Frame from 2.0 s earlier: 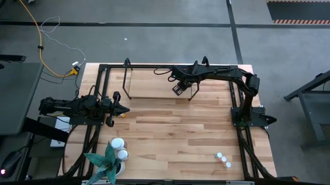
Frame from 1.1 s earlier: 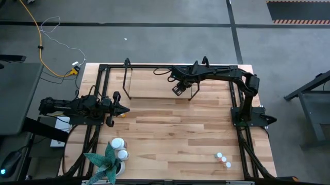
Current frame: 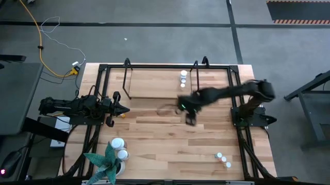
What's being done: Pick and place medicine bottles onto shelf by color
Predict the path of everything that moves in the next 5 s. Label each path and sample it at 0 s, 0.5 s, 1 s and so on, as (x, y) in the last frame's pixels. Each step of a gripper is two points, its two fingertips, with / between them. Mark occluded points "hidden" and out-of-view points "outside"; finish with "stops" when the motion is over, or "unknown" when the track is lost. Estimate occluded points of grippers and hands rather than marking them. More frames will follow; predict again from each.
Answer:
robot's left gripper: (130, 110)/(130, 110) (130, 110)/(130, 110) (129, 109)/(129, 109) (125, 104)/(122, 109) (133, 106)/(131, 116) (122, 107)/(126, 113) (118, 110)/(124, 114) (117, 113)/(124, 117) (119, 111)/(126, 113) (120, 113)/(126, 114) (123, 114)/(126, 115)
robot's right gripper: (188, 116)/(189, 111) (188, 124)/(188, 118) (186, 113)/(186, 107) (185, 109)/(185, 103) stops

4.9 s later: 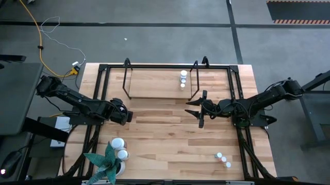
robot's left gripper: (122, 113)/(126, 114) (126, 117)/(129, 118) (142, 104)/(144, 106) (143, 76)/(145, 79) (146, 75)/(147, 78) (141, 72)/(142, 75) (141, 73)/(143, 75) (143, 75)/(144, 78) (144, 75)/(144, 78) (146, 74)/(147, 77) (150, 74)/(151, 77)

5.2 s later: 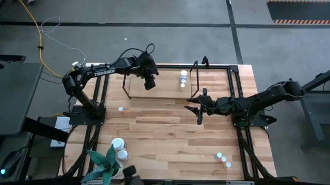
robot's left gripper: (154, 75)/(155, 78) (168, 74)/(169, 78) (174, 77)/(175, 80) (176, 77)/(177, 80) (176, 78)/(177, 81) (175, 77)/(176, 80) (178, 77)/(179, 80) (177, 77)/(178, 80) (177, 78)/(178, 81) (177, 76)/(179, 80) (174, 74)/(176, 80)

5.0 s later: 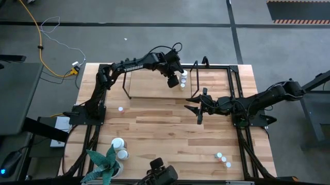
robot's left gripper: (174, 74)/(176, 80) (174, 76)/(176, 82) (155, 96)/(155, 102) (127, 108)/(129, 114) (121, 107)/(124, 112) (121, 106)/(124, 113) (115, 105)/(120, 112) (121, 106)/(125, 112) stops

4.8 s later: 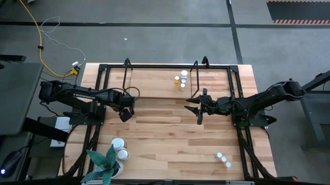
robot's left gripper: (122, 107)/(125, 112) (122, 107)/(125, 111) (128, 109)/(130, 112) (148, 100)/(149, 103) (172, 85)/(173, 89) (173, 81)/(174, 84) (176, 82)/(176, 85) (176, 81)/(177, 85) (176, 80)/(177, 84) (176, 85)/(177, 89) (166, 101)/(166, 106)

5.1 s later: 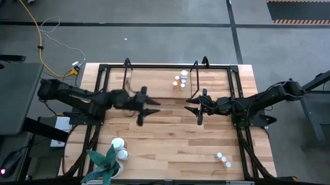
green bottle with white cap: (218, 155) (218, 155) (218, 155) hidden hidden hidden hidden hidden (188, 144) hidden hidden
robot's left gripper: (161, 104)/(160, 109) (150, 100)/(150, 105) stops
robot's right gripper: (184, 107)/(185, 101) (185, 114)/(186, 109) (212, 134)/(216, 130) (221, 150)/(226, 145) (216, 158)/(223, 151) (217, 160)/(223, 153) (217, 158)/(221, 153) (218, 159)/(220, 156) (191, 146)/(192, 144) (178, 108)/(179, 105) (180, 92)/(181, 88)

